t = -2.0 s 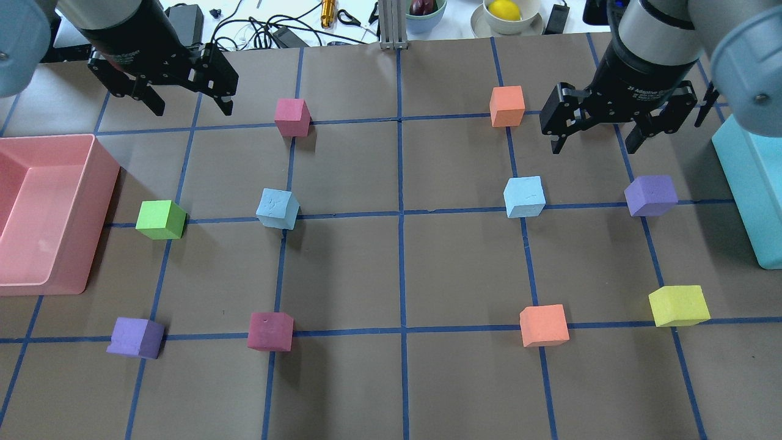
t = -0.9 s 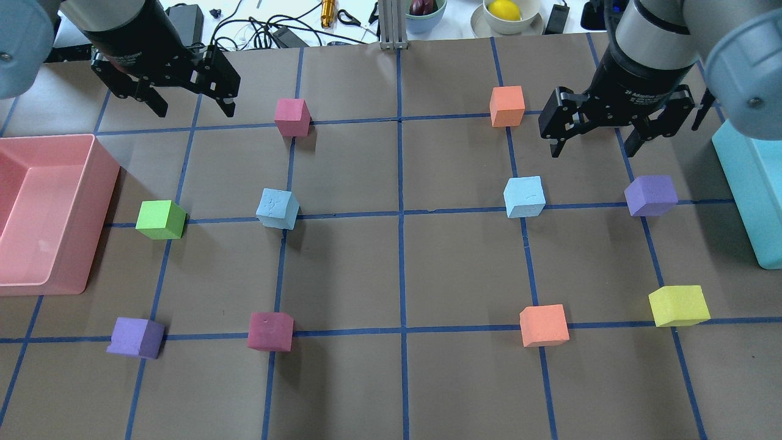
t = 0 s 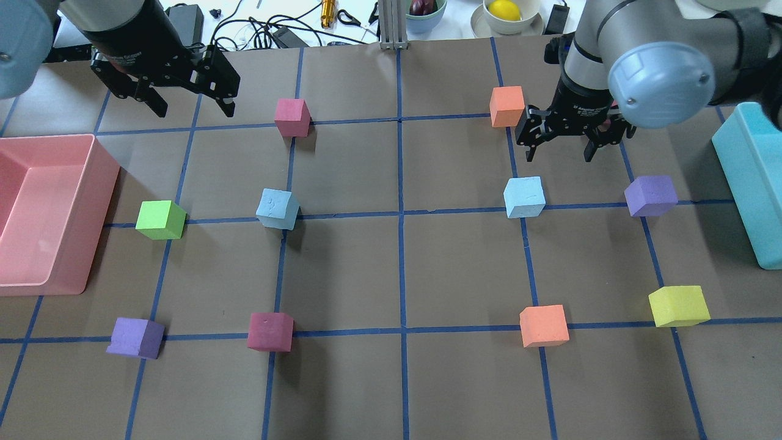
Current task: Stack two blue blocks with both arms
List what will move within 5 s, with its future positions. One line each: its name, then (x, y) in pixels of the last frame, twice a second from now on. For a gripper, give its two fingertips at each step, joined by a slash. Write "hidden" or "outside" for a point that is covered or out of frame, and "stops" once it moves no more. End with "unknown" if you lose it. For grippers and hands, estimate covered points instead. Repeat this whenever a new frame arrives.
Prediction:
light blue block: (524, 197) (524, 197) (524, 197) (521, 198) (495, 207) (469, 215) (440, 249) (411, 288) (407, 294) stops
robot's left gripper: (168, 112)/(230, 111) (167, 111)/(229, 111) (167, 111)/(230, 111) (169, 111)/(231, 110) (171, 113)/(232, 112) (191, 137)/(248, 137) (220, 164)/(269, 164) (230, 175)/(277, 176) (238, 183)/(283, 184) (246, 195)/(289, 196) (252, 201)/(293, 204)
robot's right gripper: (533, 157)/(586, 157) (516, 163)/(562, 163) (508, 187)/(551, 188) (507, 193)/(548, 195) (505, 196)/(532, 198) (440, 225)/(469, 230) (407, 280)/(434, 283) (397, 289)/(424, 292) (392, 297)/(418, 298) (389, 290)/(434, 289) (391, 259)/(439, 260)

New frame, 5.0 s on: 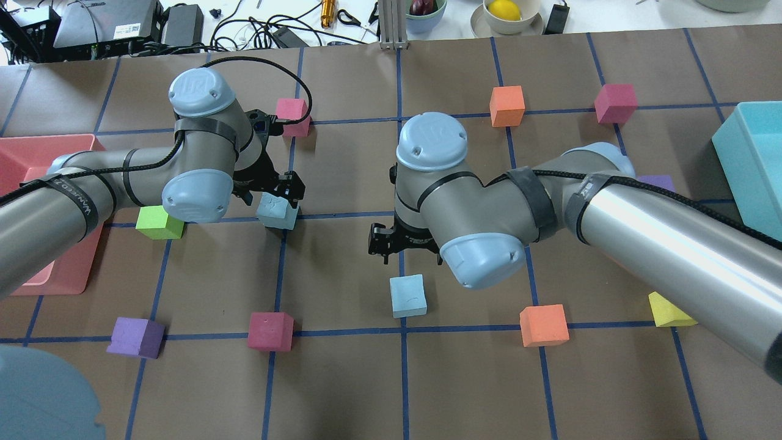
light blue block: (277, 209) (279, 209) (281, 209) (303, 219) (352, 241) (395, 265) (398, 276) (402, 283) stops
robot's left gripper: (252, 201)/(293, 204) (256, 203)/(296, 206) (267, 206)/(294, 209) (295, 199)/(320, 200) (358, 219)/(387, 219) (379, 260)/(409, 259) (386, 273)/(414, 269) (389, 280)/(418, 276) (389, 285)/(417, 281) (383, 278)/(427, 271) (368, 256)/(418, 247)
robot's right gripper: (391, 259)/(439, 260) (429, 189)/(483, 194) (506, 152)/(567, 150) (547, 153)/(614, 147) (545, 159)/(612, 153) (548, 157)/(615, 155) (556, 159)/(625, 157) (567, 157)/(638, 157) stops

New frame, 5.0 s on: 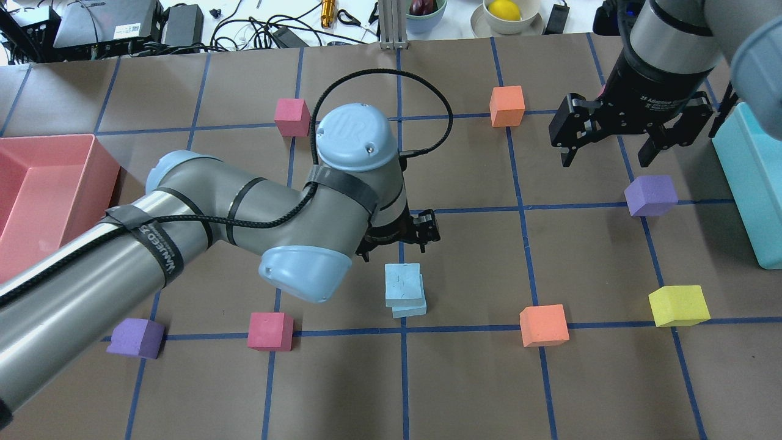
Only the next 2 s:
robot's left gripper: (368, 256)/(418, 247) (265, 206)/(320, 204) (150, 149)/(213, 151) (157, 126)/(221, 129) (150, 122)/(215, 125)

